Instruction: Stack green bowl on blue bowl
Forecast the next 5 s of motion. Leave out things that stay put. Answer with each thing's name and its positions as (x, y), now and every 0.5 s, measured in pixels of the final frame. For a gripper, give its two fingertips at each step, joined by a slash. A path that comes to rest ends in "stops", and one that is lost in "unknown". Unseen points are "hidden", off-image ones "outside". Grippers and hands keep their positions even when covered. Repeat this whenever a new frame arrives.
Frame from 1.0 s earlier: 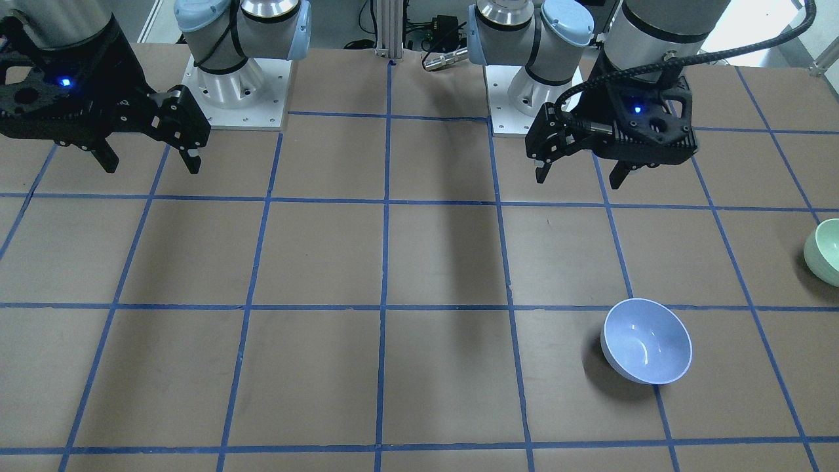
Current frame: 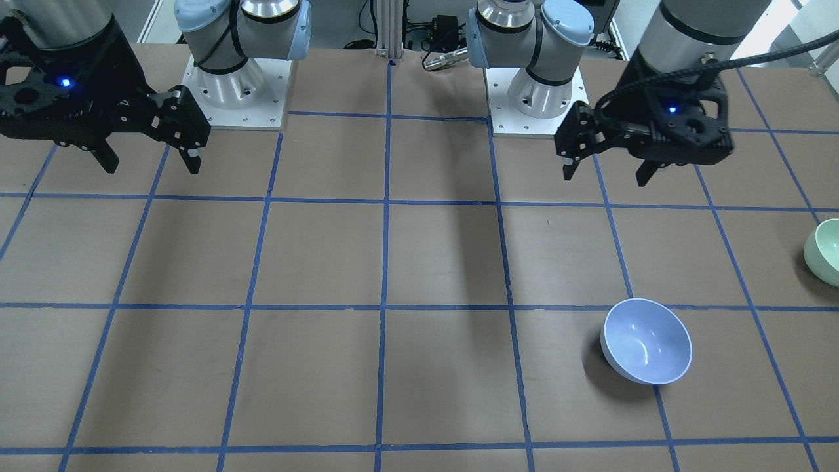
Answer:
green bowl: (838, 253) (838, 253) (838, 253) (838, 253) (838, 253) (838, 258) (838, 263) (838, 267) (830, 283) (822, 299) (805, 314)
robot's left gripper: (634, 181)/(568, 175) (727, 169)/(666, 154) (828, 188)/(775, 159) outside/(816, 186) outside/(832, 206) outside/(830, 220) outside/(826, 232) (836, 247)/(835, 245) outside outside/(838, 238) (763, 280)/(761, 278)

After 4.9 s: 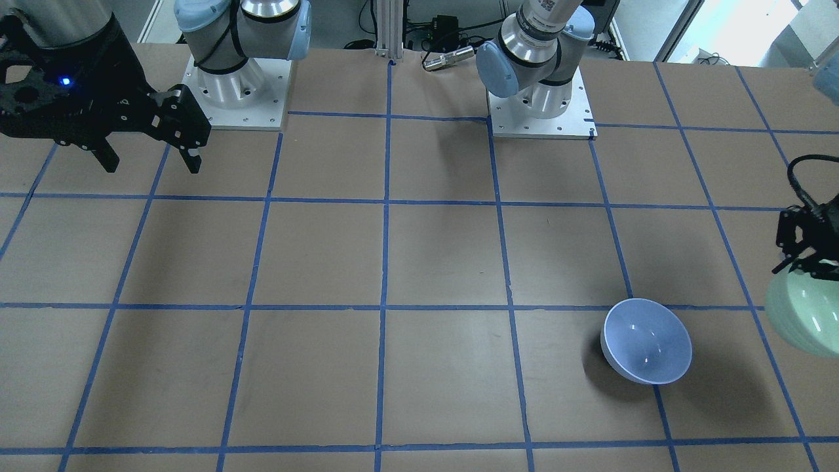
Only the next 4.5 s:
green bowl: (814, 312) (757, 323) (699, 334) (665, 339) (659, 338) (652, 337) stops
robot's left gripper: (778, 274)/(776, 272) (685, 304)/(683, 302) (641, 306)/(639, 304) (633, 302)/(630, 298) (656, 309)/(628, 275) (692, 241)/(645, 197) (682, 187)/(625, 152) (607, 174)/(545, 152) (590, 173)/(525, 167) (593, 176)/(528, 171)

